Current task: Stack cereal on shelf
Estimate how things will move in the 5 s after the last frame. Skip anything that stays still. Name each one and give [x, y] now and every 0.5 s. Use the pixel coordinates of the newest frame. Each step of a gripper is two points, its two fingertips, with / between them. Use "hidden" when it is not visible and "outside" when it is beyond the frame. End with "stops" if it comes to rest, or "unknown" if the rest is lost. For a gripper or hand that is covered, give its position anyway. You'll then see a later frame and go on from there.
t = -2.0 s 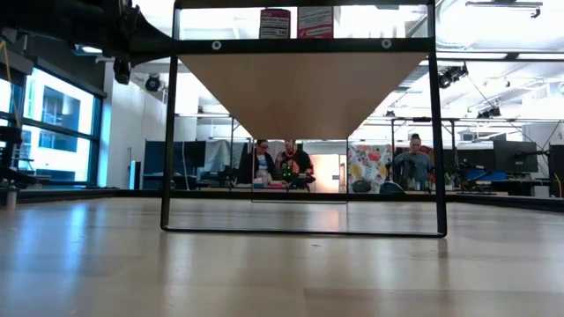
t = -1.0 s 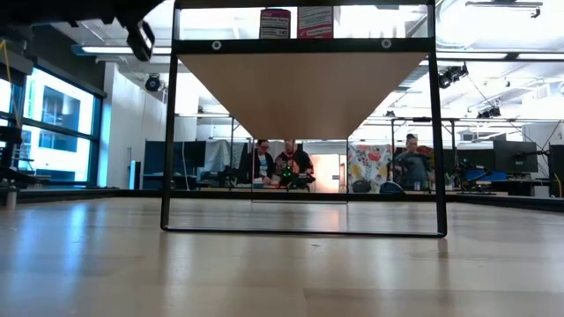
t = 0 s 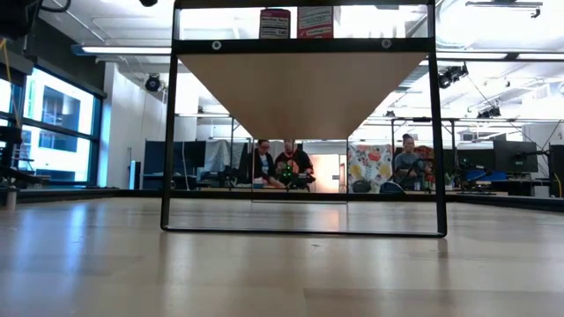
red cereal box: hidden hidden hidden hidden hidden hidden [204, 3] [213, 4] [245, 12] [253, 17] [252, 17]
red and white bag: [317, 24] [317, 24] [317, 24] [317, 24] [317, 24] [317, 24] [317, 24] [318, 24] [327, 24] [330, 24] [333, 22]
robot's left gripper: outside outside outside outside outside outside outside outside [243, 44]/[249, 28] [248, 47]/[256, 33] [246, 51]/[256, 33]

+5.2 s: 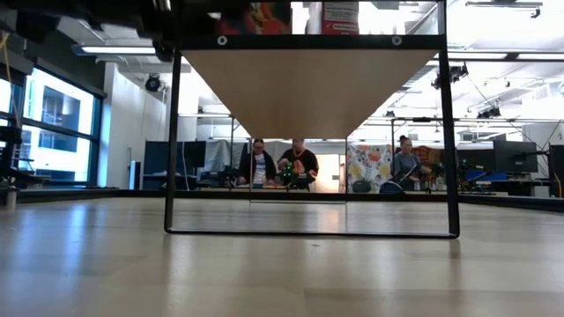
robot's left gripper: [242, 34]/[250, 11] [227, 24]/outside [199, 21]/[202, 4] [219, 55]/[219, 54] [221, 58]/[221, 58] [222, 48]/[222, 48] [216, 34]/[216, 34] outside outside outside outside
robot's right gripper: outside outside outside outside outside outside outside outside outside outside [482, 20]/[482, 20]

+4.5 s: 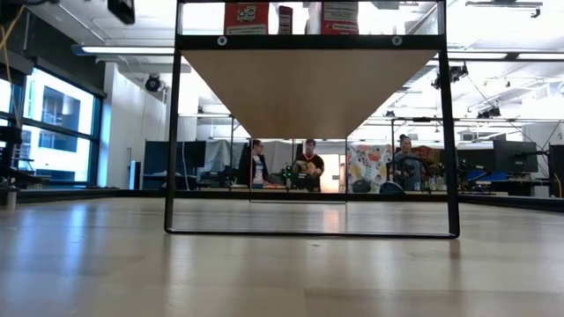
robot's left gripper: outside outside outside outside [135, 40]/[135, 40] [129, 23]/[129, 23] [129, 26]/[129, 26] [130, 26]/[130, 26] [118, 10]/[118, 10] [125, 57]/[125, 57] [126, 57]/[126, 57]
robot's right gripper: outside [479, 22]/[479, 22] outside [446, 3]/[446, 3] [448, 15]/[448, 15] [455, 48]/[455, 48] [452, 57]/[452, 57] [454, 89]/[454, 89] [448, 114]/[448, 114] [437, 118]/[437, 118] [438, 116]/[438, 116]

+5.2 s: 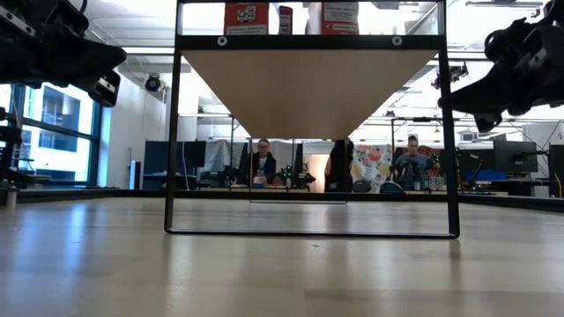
robot's right gripper: [439, 104]/[439, 104] [444, 70]/[444, 70] stops

